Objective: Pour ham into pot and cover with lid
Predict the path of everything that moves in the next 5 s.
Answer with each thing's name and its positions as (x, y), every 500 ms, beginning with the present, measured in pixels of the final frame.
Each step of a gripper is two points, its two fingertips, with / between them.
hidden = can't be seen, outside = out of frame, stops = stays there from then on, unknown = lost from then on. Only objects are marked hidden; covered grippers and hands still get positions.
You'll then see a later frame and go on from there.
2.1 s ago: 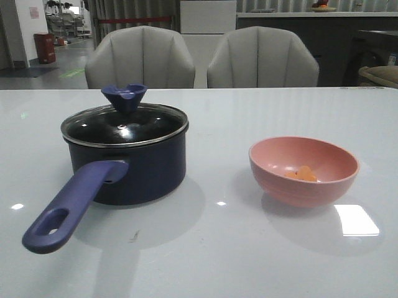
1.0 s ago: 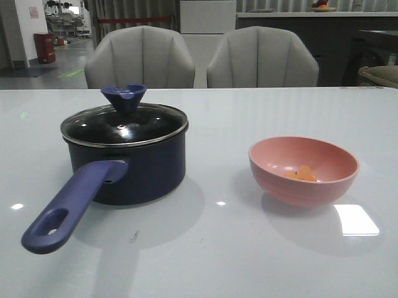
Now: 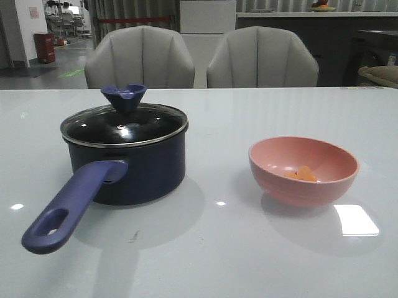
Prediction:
glass lid with blue knob: (124, 121) (124, 121) (124, 121) (124, 121) (124, 121) (124, 121) (124, 121) (130, 105) (46, 84) (6, 130) (7, 162)
robot's left gripper: outside outside outside (100, 44)/(140, 34) (136, 63)/(174, 59) (136, 84)/(173, 84) (140, 104)/(176, 103) (146, 89)/(177, 88) (76, 42)/(110, 45) outside/(14, 112) outside/(6, 163)

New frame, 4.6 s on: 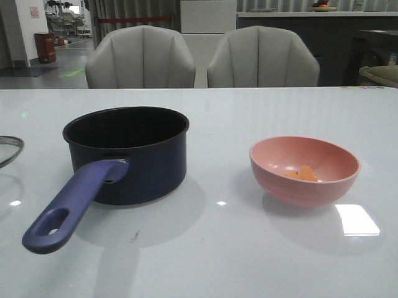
glass lid with blue knob: (6, 151) (7, 164) (7, 177) (7, 180) stops
pink bowl: (304, 171) (304, 171) (304, 171) (304, 171) (304, 171) (304, 171) (304, 171) (304, 171) (304, 171) (301, 165) (241, 107)
orange ham slices: (302, 176) (302, 176) (302, 176) (302, 176) (302, 176) (302, 176) (302, 176) (302, 176) (302, 176) (295, 169) (240, 111)
robot's left gripper: outside/(9, 133) outside/(6, 163) outside/(8, 161) outside outside outside outside stops
robot's right gripper: outside outside outside outside outside outside outside outside (350, 142)/(389, 146) (334, 162)/(347, 164) (283, 100)/(295, 101)

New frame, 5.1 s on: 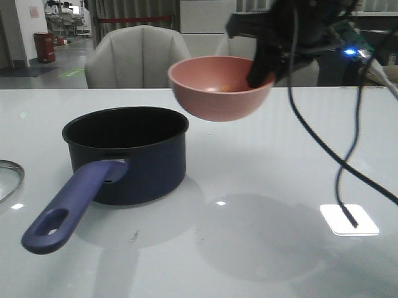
pink bowl: (221, 88) (174, 75) (127, 62) (118, 77) (124, 85) (124, 54) (164, 44) (262, 88) (317, 156) (316, 166) (317, 167)
orange ham slices: (221, 92) (178, 93) (135, 94) (131, 115) hidden hidden hidden hidden hidden hidden hidden
robot's right gripper: (247, 83)/(258, 84) (156, 52)/(167, 53) (145, 34)/(156, 32) (132, 42)/(139, 31) (133, 50)/(139, 38) (136, 47)/(147, 40) (173, 34)/(184, 37) (310, 80)/(321, 82) (342, 154)/(354, 156) (335, 135)/(364, 137) outside

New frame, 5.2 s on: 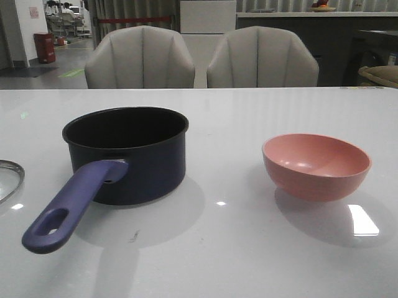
glass lid with blue knob: (7, 180) (7, 180) (7, 180) (7, 180) (7, 180) (7, 180) (8, 180) (8, 179) (9, 160) (9, 76) (112, 94)
robot's left gripper: outside outside outside outside outside outside outside/(11, 162) outside/(6, 166) outside/(8, 150) (12, 58)/(44, 53) (133, 76)/(160, 72)

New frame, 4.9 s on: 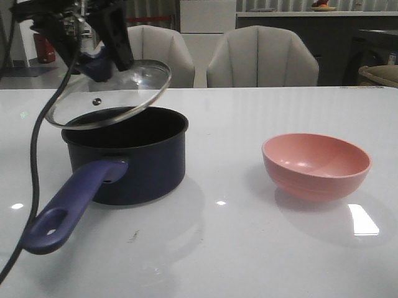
glass lid with blue knob: (108, 91) (125, 104) (125, 114) (124, 118) (124, 121) stops
robot's left gripper: (120, 67)/(147, 62) (141, 80)/(167, 79) (142, 89)/(168, 89) (141, 89)/(169, 89) (140, 88)/(172, 89) (126, 20)/(161, 18) outside outside outside outside outside

